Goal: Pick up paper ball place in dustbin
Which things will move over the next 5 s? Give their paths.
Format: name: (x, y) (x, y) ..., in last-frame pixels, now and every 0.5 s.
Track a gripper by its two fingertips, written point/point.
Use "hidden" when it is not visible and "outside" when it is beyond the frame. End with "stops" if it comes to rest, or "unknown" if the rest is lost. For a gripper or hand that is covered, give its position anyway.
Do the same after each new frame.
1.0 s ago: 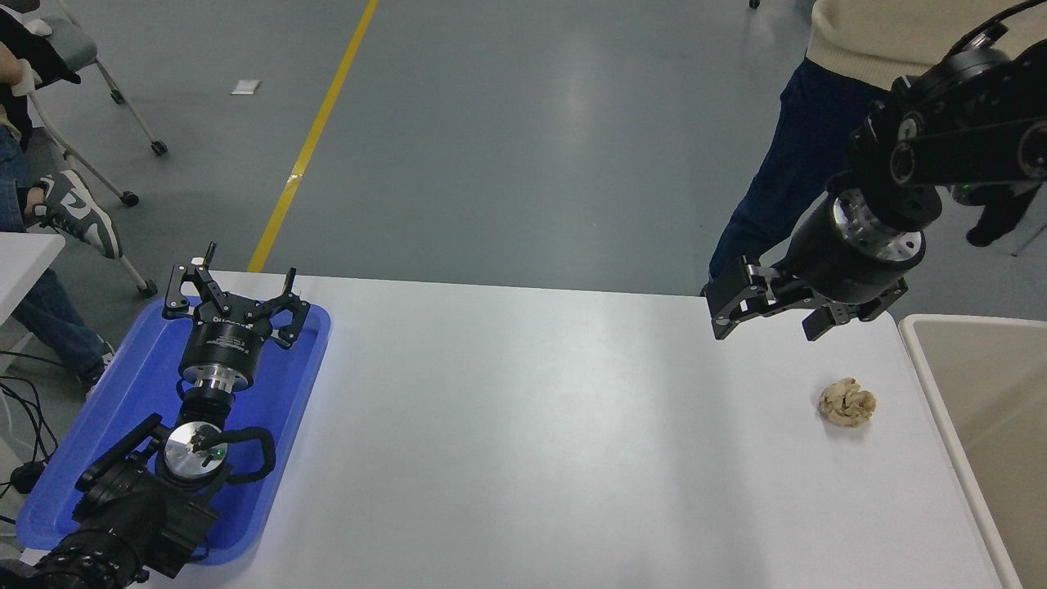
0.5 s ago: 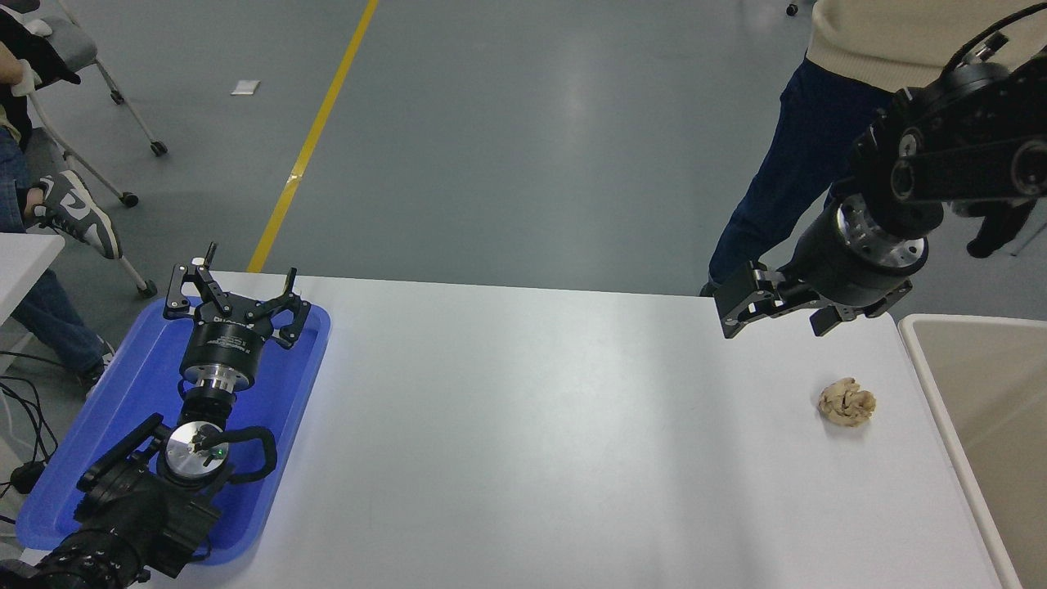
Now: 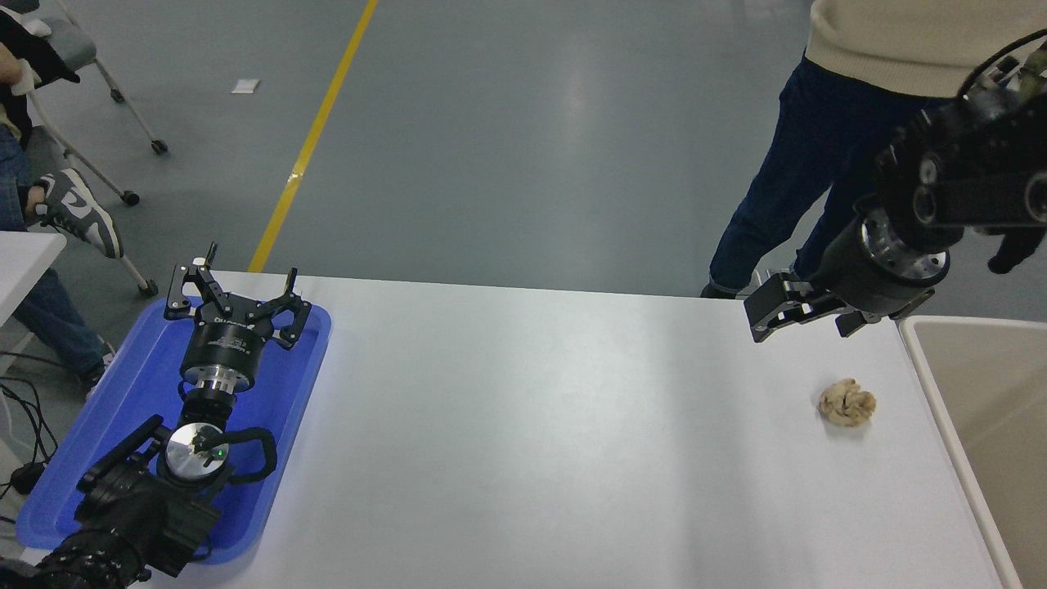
crumpled brown paper ball: (846, 402) (846, 402) (846, 402) (846, 402) (846, 402) (846, 402) (843, 402) (848, 390) (886, 356) (923, 325) (944, 304)
robot's right gripper: (766, 332)/(844, 327) (844, 311)/(918, 305) (865, 346)/(936, 337) (829, 365)/(894, 357) (822, 378)/(886, 372) (818, 392)/(880, 389) (834, 398)/(842, 398) (838, 397)/(838, 397) (882, 354)/(882, 354) (915, 329)/(915, 329) (931, 306)/(931, 306)

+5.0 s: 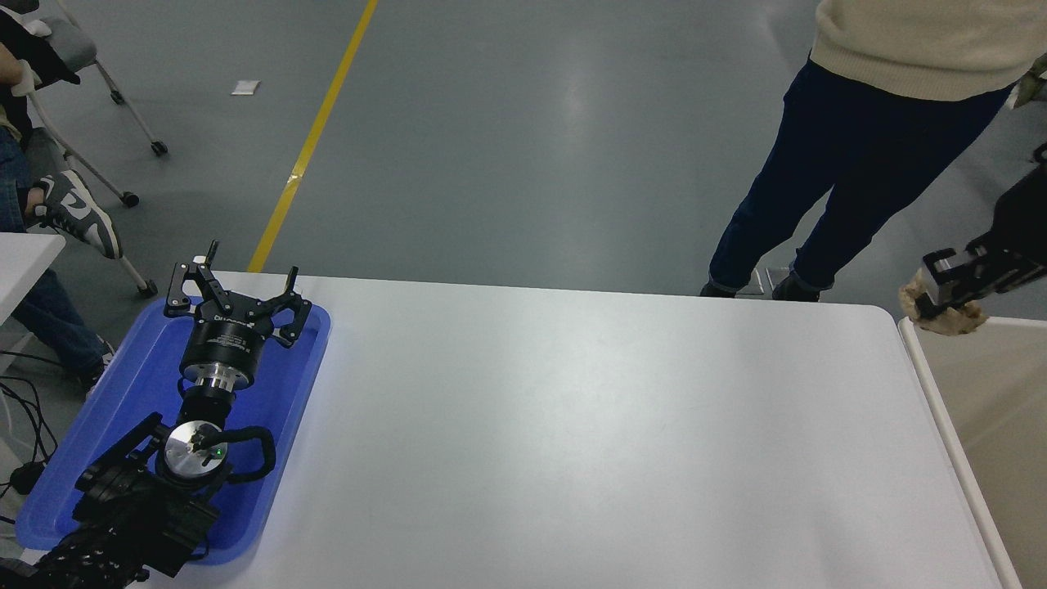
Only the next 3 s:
crumpled brown paper ball: (942, 304) (1028, 309) hidden hidden (1000, 438) hidden hidden
robot's right gripper: (931, 306)/(931, 306) (1026, 308)/(1026, 308) outside outside (977, 445)/outside (969, 425)/outside (889, 302)/(911, 352)

